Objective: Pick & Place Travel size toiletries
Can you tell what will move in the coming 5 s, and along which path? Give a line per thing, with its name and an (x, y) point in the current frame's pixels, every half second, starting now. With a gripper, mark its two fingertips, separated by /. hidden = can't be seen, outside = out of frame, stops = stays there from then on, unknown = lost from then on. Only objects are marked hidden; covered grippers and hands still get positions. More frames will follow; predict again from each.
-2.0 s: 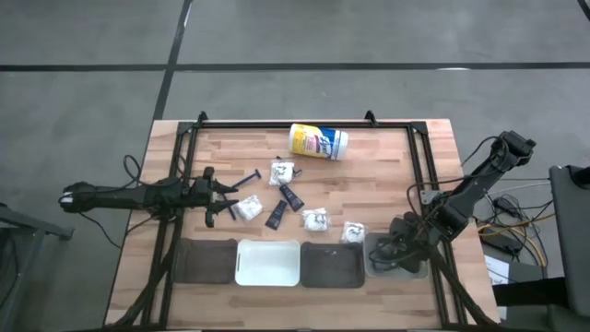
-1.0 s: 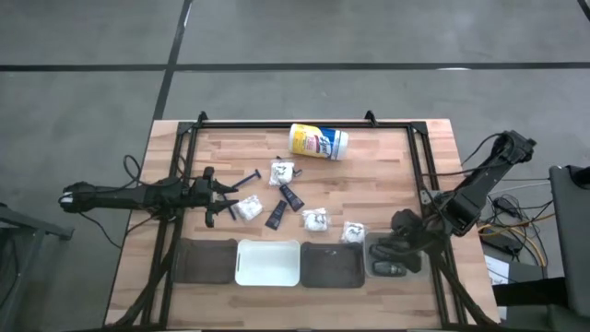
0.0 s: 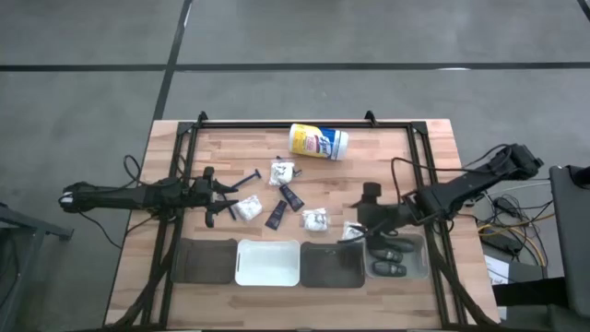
clear bag of white items: (353, 232) (353, 232) (353, 232) (353, 232) (353, 232) (353, 232) (353, 232) (355, 213) (357, 195) (356, 191) (352, 193)
robot's right gripper: (350, 225)/(350, 208) (341, 216)/(340, 202) (348, 224)/(347, 211) (348, 227)/(352, 218) (348, 232)/(354, 222) (349, 234)/(357, 224) (352, 231)/(355, 228) (352, 218)/(352, 218) (357, 192)/(357, 192) (359, 188)/(359, 188) (352, 185)/(352, 185)

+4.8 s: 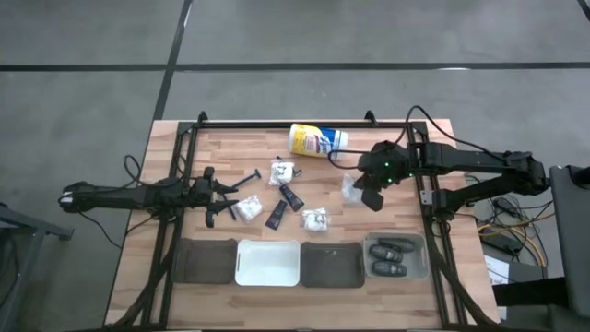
clear bag of white items: (354, 190) (348, 197) (342, 216) (335, 236) (329, 250) (323, 256) (319, 259) stops
robot's right gripper: (354, 186)/(354, 186) (349, 194)/(349, 194) (334, 214)/(334, 214) (335, 240)/(335, 240) (332, 243)/(332, 243) (322, 253)/(322, 253) (319, 258)/(319, 258) (317, 258)/(317, 258) (316, 258)/(315, 254) (319, 260)/(317, 249) (318, 261)/(316, 248)

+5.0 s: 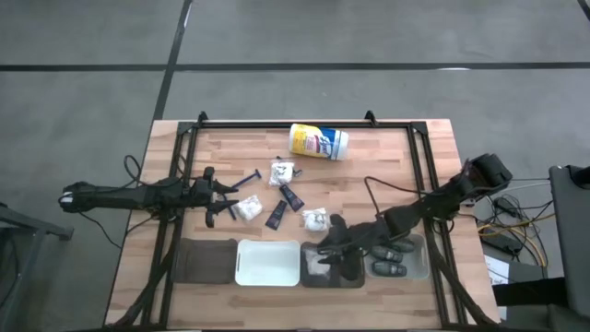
robot's right gripper: (318, 261)/(316, 248) (317, 262)/(314, 247) (313, 255)/(311, 236) (301, 229)/(300, 207) (294, 198)/(299, 177) (298, 202)/(302, 182) (295, 200)/(299, 180) (297, 201)/(301, 180) (308, 204)/(312, 185) (316, 218)/(318, 199) (318, 224)/(317, 208)

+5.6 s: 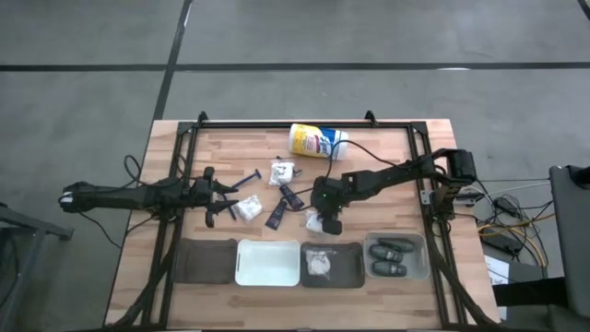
clear bag of white items: (317, 222) (316, 219) (316, 216) (319, 227) (322, 245) (325, 257) (329, 258) (332, 259) stops
robot's right gripper: (317, 217)/(317, 214) (316, 215)/(316, 215) (314, 208)/(314, 208) (318, 217)/(318, 217) (321, 238)/(321, 238) (327, 251)/(327, 251) (330, 252)/(330, 252) (332, 253)/(332, 253) (332, 254)/(332, 252) (334, 260)/(331, 248) (330, 256)/(326, 237)

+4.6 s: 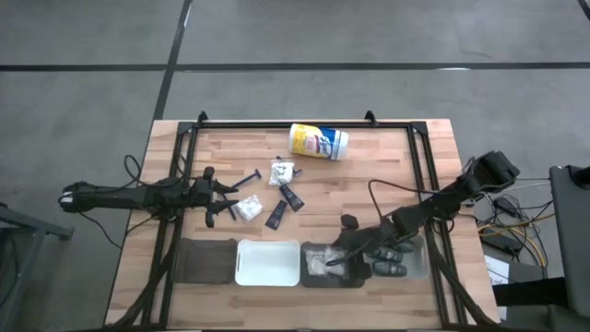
clear bag of white items: (282, 172) (282, 172) (282, 172) (282, 172) (282, 173) (282, 173) (284, 173) (282, 174) (278, 181) (282, 200) (296, 222)
robot's right gripper: (334, 261)/(331, 248) (327, 252)/(324, 233) (312, 219)/(312, 202) (292, 197)/(292, 182) (283, 183)/(285, 171) (284, 179)/(285, 171) (287, 177)/(287, 176) (285, 176)/(285, 176) (283, 181)/(283, 181) (287, 200)/(287, 200) (296, 222)/(296, 222)

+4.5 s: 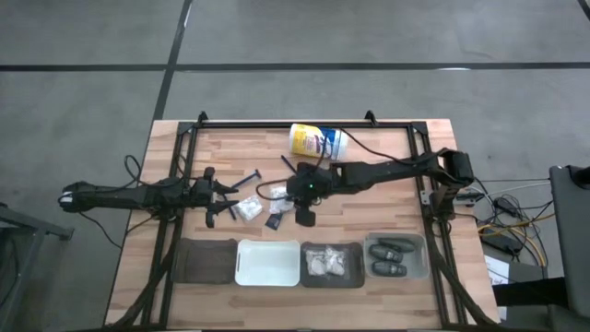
clear bag of white items: (282, 200) (296, 222) (310, 243) (327, 259) (341, 263) (345, 264) stops
robot's right gripper: (287, 200)/(287, 200) (296, 222)/(296, 222) (314, 248)/(314, 248) (333, 262)/(333, 262) (347, 265)/(347, 265) (352, 268)/(352, 268) (352, 274)/(353, 264) (344, 273)/(346, 255) (327, 262)/(325, 239) (342, 230)/(340, 209) (359, 217)/(358, 200)

